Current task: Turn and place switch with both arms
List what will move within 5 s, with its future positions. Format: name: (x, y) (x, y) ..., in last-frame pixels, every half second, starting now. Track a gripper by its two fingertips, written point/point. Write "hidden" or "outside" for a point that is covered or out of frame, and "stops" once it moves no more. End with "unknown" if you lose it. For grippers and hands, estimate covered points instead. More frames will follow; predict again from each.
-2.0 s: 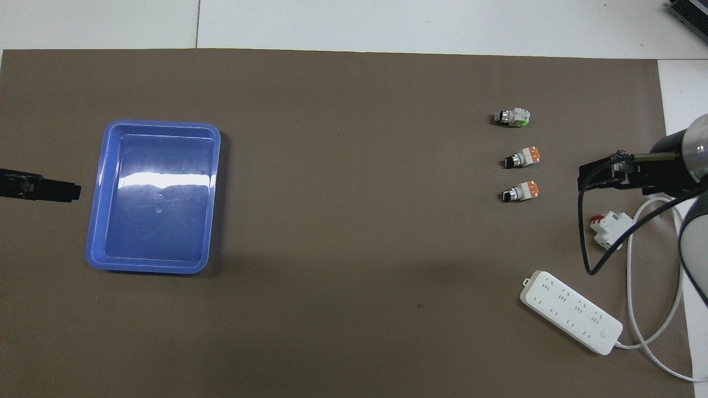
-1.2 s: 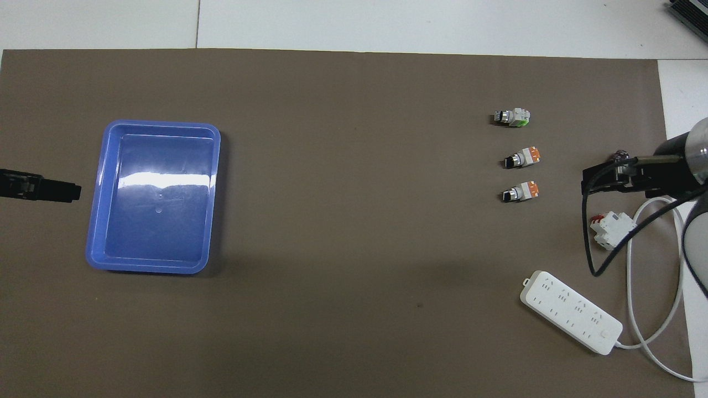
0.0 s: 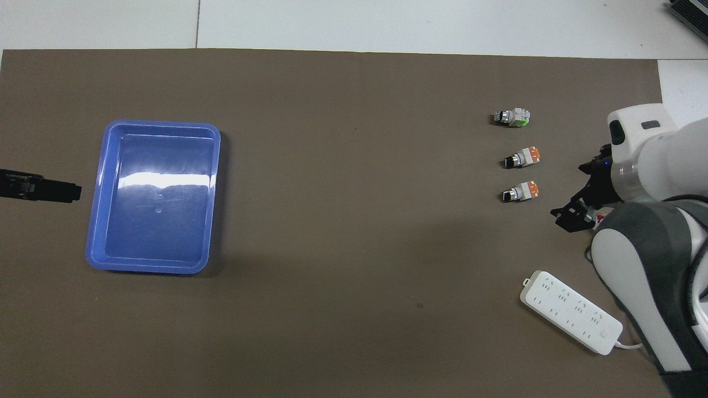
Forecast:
orange and white rotary switch: (520, 192) (520, 192) (520, 192) (520, 192) (520, 192) (522, 196) (517, 197) (464, 209) (430, 221) (413, 231) (403, 240)
robot's left gripper: (73, 192)/(16, 183) (73, 192)/(16, 183) (74, 192)/(17, 183) (75, 194)/(19, 185) (76, 194)/(20, 185) (76, 194)/(20, 185) (73, 194)/(16, 186) (137, 186)/(87, 178) (256, 203)/(221, 194) (339, 221)/(318, 215) (377, 227)/(363, 221)
robot's right gripper: (583, 171)/(557, 212) (551, 160)/(543, 203) (539, 158)/(548, 198) (528, 168)/(544, 204) (520, 176)/(537, 210) (524, 185)/(533, 207) (519, 188)/(523, 205) (465, 201)/(470, 220) (432, 211)/(437, 231) (415, 222)/(420, 243) (403, 231)/(408, 253)

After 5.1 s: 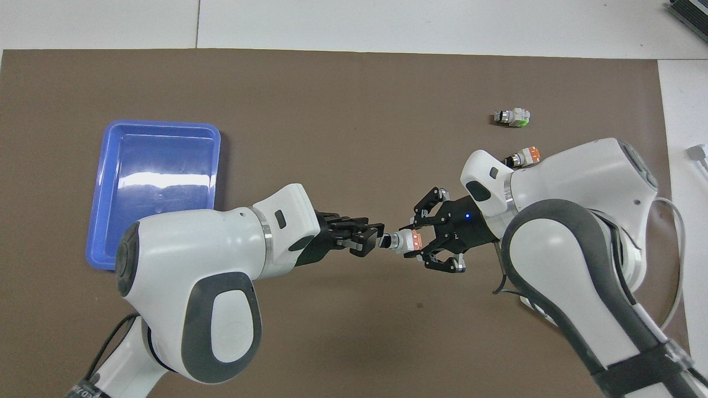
robot's left gripper: (381, 227)/(366, 221) (384, 228)/(370, 222) (392, 237)/(379, 230) (394, 241)/(382, 233) (392, 245)/(382, 238) (388, 246)/(384, 242) (388, 246)/(384, 242) (389, 245)/(385, 244) (394, 243)/(389, 244) (399, 240)/(395, 243) (399, 238)/(396, 244)

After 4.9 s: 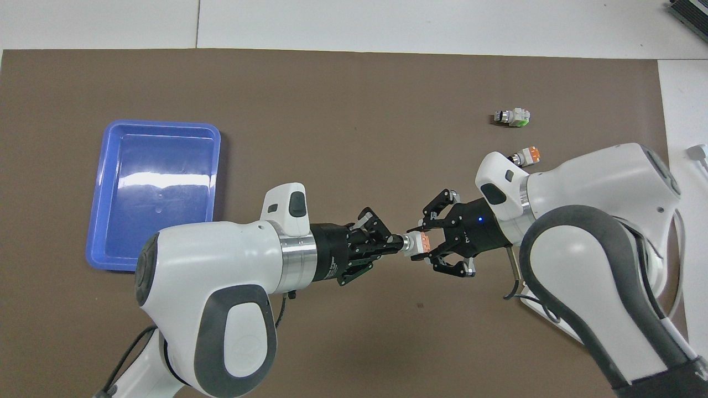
orange and white rotary switch: (412, 243) (410, 244) (406, 244) (387, 235) (320, 216) (220, 199) (156, 220) (137, 230) stops
robot's left gripper: (399, 239)/(396, 243) (397, 239)/(395, 244) (394, 239)/(392, 245) (383, 236)/(381, 242) (319, 207)/(316, 211) (208, 193)/(204, 195) (142, 214)/(137, 215) (124, 222)/(105, 223) (106, 201)/(61, 198) (88, 198)/(28, 192) (96, 183)/(35, 176)
robot's right gripper: (410, 234)/(414, 256) (409, 235)/(413, 257) (408, 235)/(412, 258) (413, 220)/(421, 269) (461, 196)/(464, 245) (512, 162)/(503, 213) (558, 151)/(535, 196) (587, 125)/(545, 156) (619, 118)/(564, 127) (646, 161)/(589, 155) (652, 182)/(594, 174)

